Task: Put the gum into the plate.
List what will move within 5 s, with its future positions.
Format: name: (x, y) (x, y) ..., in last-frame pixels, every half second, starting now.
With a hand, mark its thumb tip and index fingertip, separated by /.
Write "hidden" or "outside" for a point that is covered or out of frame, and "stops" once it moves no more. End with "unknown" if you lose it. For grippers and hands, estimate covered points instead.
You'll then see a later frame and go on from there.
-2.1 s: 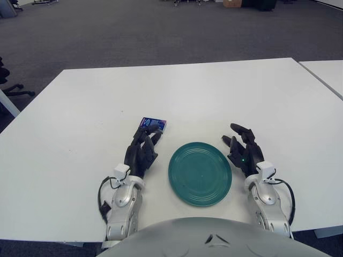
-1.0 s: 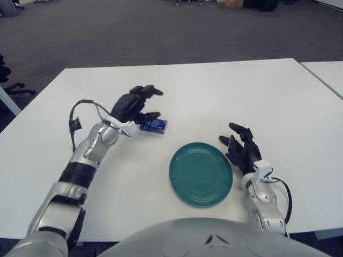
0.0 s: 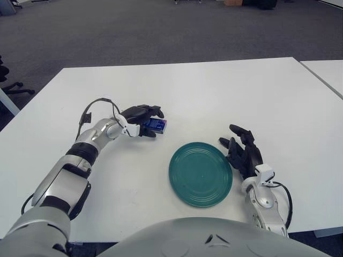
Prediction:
blue gum pack: (153, 126) (153, 126) (152, 126) (150, 126) (144, 126) (137, 122) (145, 109) (162, 129) (180, 149) (184, 167) (185, 177)
left robot hand: (156, 135)/(163, 117) (156, 138)/(163, 119) (153, 137)/(160, 120) (149, 134)/(157, 120) (143, 134)/(153, 120) (135, 130)/(147, 117) (143, 117)/(155, 104) (159, 137)/(174, 123) (174, 156)/(193, 143) (176, 172)/(199, 164) (177, 180)/(199, 175)

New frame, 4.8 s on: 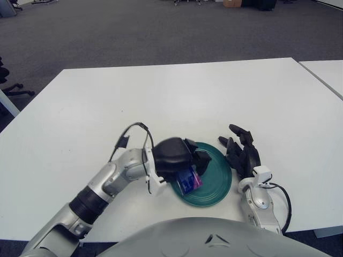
blue gum pack: (186, 176) (184, 178) (191, 179) (195, 179) stops
left robot hand: (178, 179)/(200, 174) (176, 181)/(197, 176) (182, 181)/(207, 154) (185, 163)/(203, 120) (175, 136)/(174, 103) (148, 136)/(151, 115) (137, 140)/(144, 125) (142, 146)/(152, 132) (145, 148)/(157, 136) (147, 149)/(160, 138) (147, 149)/(160, 138)

